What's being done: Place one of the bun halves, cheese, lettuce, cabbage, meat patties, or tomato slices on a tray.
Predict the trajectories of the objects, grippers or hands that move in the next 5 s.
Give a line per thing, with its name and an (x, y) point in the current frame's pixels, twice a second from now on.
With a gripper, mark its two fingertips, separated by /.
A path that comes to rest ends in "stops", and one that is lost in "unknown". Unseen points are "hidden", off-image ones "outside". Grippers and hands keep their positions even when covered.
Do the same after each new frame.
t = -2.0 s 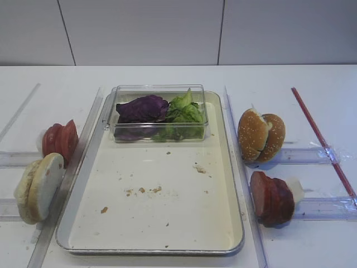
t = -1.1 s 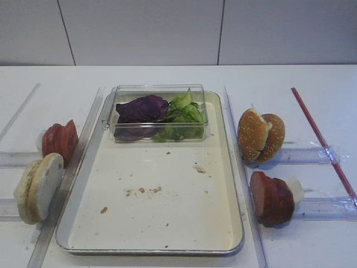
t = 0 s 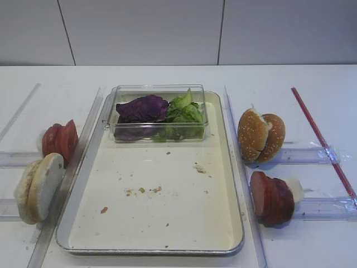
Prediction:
smooth white bun half with golden crust: (46, 187) (46, 187) (46, 187) (46, 187) (46, 187) (46, 187) (46, 187) (46, 187) (47, 188) (52, 175) (66, 168)
rough pale bun half: (32, 192) (32, 192) (32, 192) (32, 192) (32, 192) (32, 192) (32, 192) (32, 193) (32, 192) (36, 187) (38, 183)
robot's left gripper: outside outside outside outside outside (15, 173)/(48, 176) (33, 177)/(64, 180) (40, 179)/(60, 181) (41, 179)/(47, 180) (46, 166)/(51, 167) (53, 154)/(58, 155)

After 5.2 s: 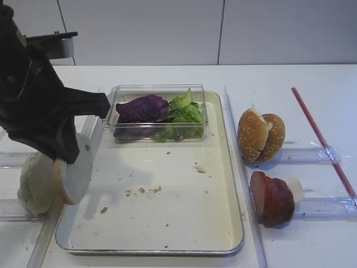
smooth white bun half with golden crust: (74, 169) (116, 175) (151, 176) (156, 176) (157, 176) (153, 178) (145, 183) (139, 186) stops
robot's left gripper: (67, 159)/(71, 159) (108, 164)/(112, 163) (145, 164)/(148, 164) (150, 166)/(153, 166) (153, 168)/(156, 167) (145, 172)/(162, 170) (130, 176)/(154, 173) (114, 165)/(140, 164) (107, 136)/(133, 136) (40, 92)/(69, 92) outside

